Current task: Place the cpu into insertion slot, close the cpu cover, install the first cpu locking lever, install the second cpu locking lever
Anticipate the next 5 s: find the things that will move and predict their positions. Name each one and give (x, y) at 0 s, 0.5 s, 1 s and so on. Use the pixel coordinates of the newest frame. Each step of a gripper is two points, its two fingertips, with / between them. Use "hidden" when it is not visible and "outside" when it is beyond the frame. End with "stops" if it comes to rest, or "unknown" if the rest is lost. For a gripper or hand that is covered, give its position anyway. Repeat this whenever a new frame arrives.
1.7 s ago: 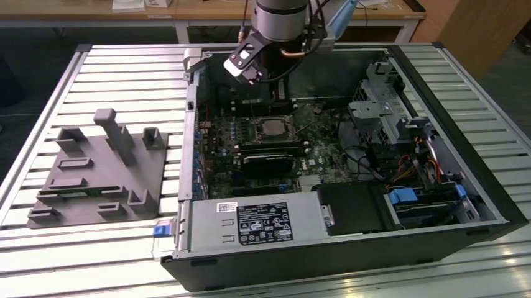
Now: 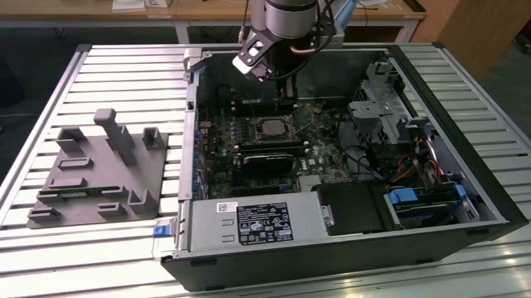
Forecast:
gripper: (283, 114)/(283, 114) (289, 113)/(289, 113) (296, 113)/(296, 113) (302, 113)/(302, 113) (309, 112)/(309, 112) (316, 112)/(316, 112) (321, 112)/(321, 112) (321, 113)/(321, 113) (320, 116)/(320, 116) stops

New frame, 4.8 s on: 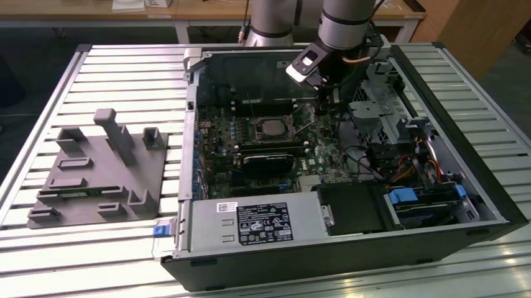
metal CPU socket cover: (302, 119) (301, 118) (300, 118) (299, 117) (298, 117) (290, 119) (283, 121) (275, 124) stops
gripper: (319, 118)/(319, 118) (316, 118)/(316, 118) (311, 119)/(311, 118) (310, 119)/(310, 118) (308, 119)/(308, 119) (305, 119)/(305, 119) (299, 119)/(299, 119) (294, 119)/(294, 119) (288, 120)/(288, 120) (282, 121)/(282, 120) (279, 123)/(279, 123)

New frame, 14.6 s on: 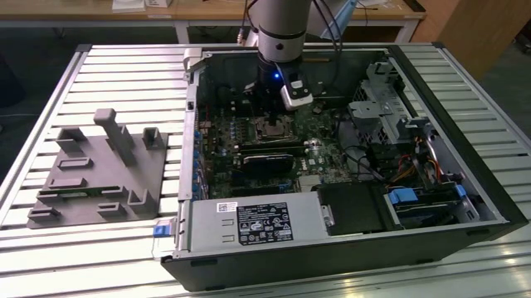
gripper: (273, 127)/(273, 127) (273, 127)/(272, 127) (273, 127)/(272, 127) (271, 127)/(271, 127) (269, 128)/(268, 128) (266, 129)/(266, 129) (264, 130)/(263, 130) stops

